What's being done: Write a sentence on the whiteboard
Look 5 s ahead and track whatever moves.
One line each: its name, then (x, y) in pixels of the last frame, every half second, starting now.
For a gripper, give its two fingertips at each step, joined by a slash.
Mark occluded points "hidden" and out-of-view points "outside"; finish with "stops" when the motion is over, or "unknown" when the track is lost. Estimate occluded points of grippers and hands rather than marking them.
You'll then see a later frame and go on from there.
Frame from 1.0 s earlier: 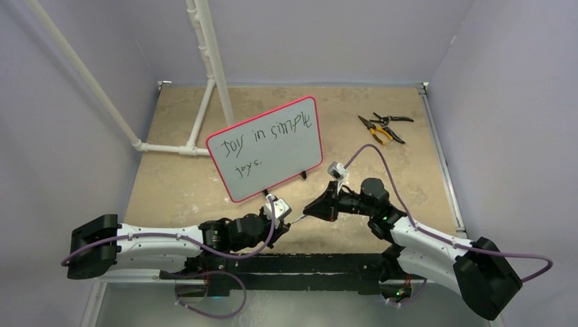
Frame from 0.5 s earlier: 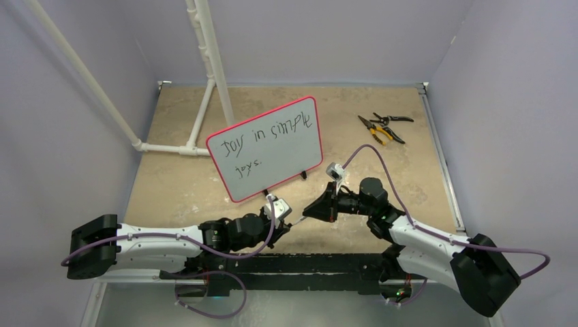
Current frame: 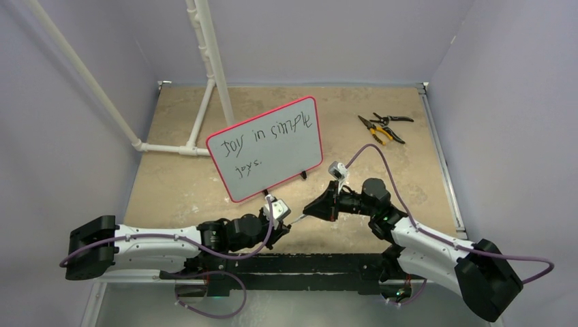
robot's left gripper: (288, 228)/(289, 229) (288, 227)/(289, 228) (288, 227)/(289, 228) (289, 228)/(289, 229) (289, 228)/(290, 229) (288, 227)/(289, 228) (292, 223)/(292, 224) (290, 213)/(296, 222) (283, 221)/(295, 238) (288, 230)/(292, 237) (296, 232)/(298, 236)

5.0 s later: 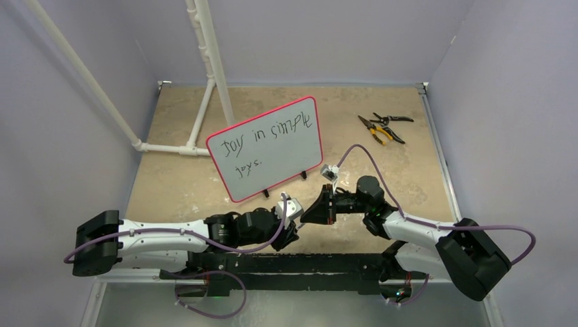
white marker pen: (307, 220) (307, 220) (306, 220) (304, 220) (299, 221) (294, 222) (292, 227) (295, 227) (310, 207) (318, 198) (322, 193)
black marker cap: (294, 230) (294, 230) (293, 230) (291, 231) (285, 231) (282, 231) (281, 236) (284, 236) (300, 213) (307, 203) (309, 197)
robot's left gripper: (296, 232)/(299, 236) (294, 231)/(300, 240) (296, 236)/(297, 238) (293, 232)/(294, 234) (287, 234)/(288, 236) (284, 232)/(285, 234) (284, 239)/(285, 241) (285, 243)/(285, 245) (286, 192)/(296, 204) (281, 176)/(296, 188) (267, 138)/(288, 149)
robot's right gripper: (300, 218)/(300, 218) (300, 218)/(300, 217) (300, 218)/(300, 218) (297, 218)/(297, 217) (291, 223)/(291, 222) (288, 221)/(288, 220) (287, 228)/(287, 227) (287, 231)/(287, 230) (308, 201)/(308, 201) (322, 181)/(337, 182) (345, 145)/(368, 145)

